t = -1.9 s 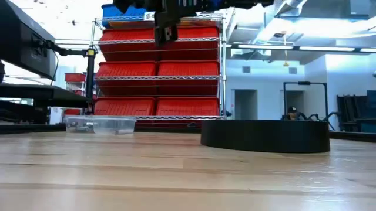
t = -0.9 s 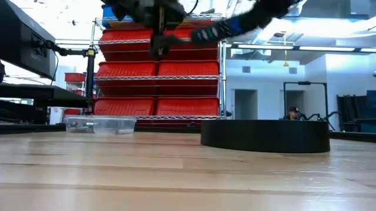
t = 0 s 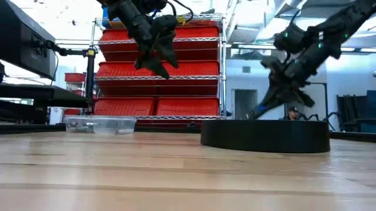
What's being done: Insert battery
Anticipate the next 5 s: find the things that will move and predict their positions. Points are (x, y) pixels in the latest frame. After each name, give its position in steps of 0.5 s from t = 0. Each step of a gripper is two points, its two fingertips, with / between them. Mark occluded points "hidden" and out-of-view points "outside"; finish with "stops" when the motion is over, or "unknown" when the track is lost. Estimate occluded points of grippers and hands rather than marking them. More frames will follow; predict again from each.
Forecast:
round black clock: (266, 136) (266, 136) (266, 136) (266, 136) (266, 136) (266, 136) (266, 136) (261, 136) (261, 136) (258, 136) (255, 127)
left gripper: (168, 79)/(177, 68) (169, 78)/(177, 68) (180, 64)/(189, 50) (176, 73)/(185, 57) (176, 102)/(192, 88) (179, 109)/(196, 98) (192, 114)/(208, 103) (197, 126)/(213, 118) (200, 131)/(215, 123) (198, 131)/(213, 124) (197, 129)/(212, 121)
right gripper: (258, 107)/(263, 112) (263, 120)/(276, 127) (256, 85)/(266, 103) (286, 84)/(295, 105) (309, 91)/(316, 112) (321, 108)/(334, 131) (314, 115)/(329, 137) (300, 122)/(322, 144) (291, 122)/(320, 143) (289, 121)/(316, 143) (293, 100)/(311, 124)

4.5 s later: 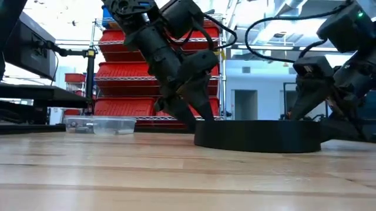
round black clock: (258, 136) (255, 127) (253, 119) (260, 123) (267, 136) (265, 136) (260, 136) (267, 136) (277, 133) (275, 114) (330, 119)
left gripper: (198, 131)/(213, 124) (197, 129)/(212, 121) (196, 127)/(211, 119) (201, 127)/(218, 119) (201, 123)/(216, 113) (191, 111)/(205, 101) (198, 130)/(215, 122) (205, 133)/(222, 123) (213, 135)/(229, 121) (214, 131)/(228, 118) (219, 126)/(233, 115)
right gripper: (289, 121)/(316, 143) (293, 100)/(311, 124) (296, 79)/(307, 106) (299, 87)/(311, 113) (302, 104)/(313, 128) (308, 122)/(331, 144) (296, 123)/(321, 146) (301, 122)/(324, 143) (313, 113)/(330, 132) (313, 64)/(329, 91) (299, 29)/(304, 59)

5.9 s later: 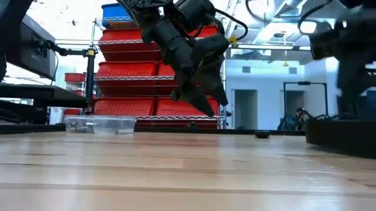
round black clock: (374, 139) (375, 141) (374, 141) (341, 141) (293, 138) stops
left gripper: (213, 116)/(226, 105) (211, 117)/(225, 106) (210, 118)/(223, 108) (189, 89)/(197, 77) (167, 68)/(175, 58) (141, 83)/(148, 76) (115, 99)/(122, 94) (89, 114)/(96, 112) (89, 119)/(96, 117) (89, 123)/(96, 121) (88, 127)/(96, 126)
right gripper: (342, 111)/(350, 124) (354, 131)/(364, 135) (355, 131)/(364, 135) (311, 130)/(324, 135) (259, 115)/(273, 125) (256, 96)/(268, 110) (252, 78)/(264, 95) (249, 59)/(260, 80) stops

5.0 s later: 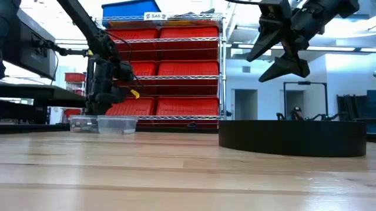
small battery: (88, 129) (88, 129) (89, 129) (90, 129) (91, 129) (93, 125) (101, 110) (119, 80) (149, 38) (173, 11) hidden
left gripper: (88, 127)/(96, 126) (86, 128)/(92, 127) (87, 128)/(93, 128) (88, 128)/(93, 128) (88, 129)/(94, 128) (91, 126)/(96, 125) (100, 111)/(105, 110) (119, 82)/(124, 81) (150, 40)/(155, 37) (173, 13)/(177, 9) outside
right gripper: (247, 61)/(259, 81) (247, 61)/(259, 81) (246, 61)/(259, 82) (246, 63)/(258, 82) (245, 63)/(258, 82) (245, 63)/(257, 82) (245, 63)/(257, 82) (244, 57)/(255, 77) (239, 29)/(248, 41) (236, 0)/(244, 0) outside

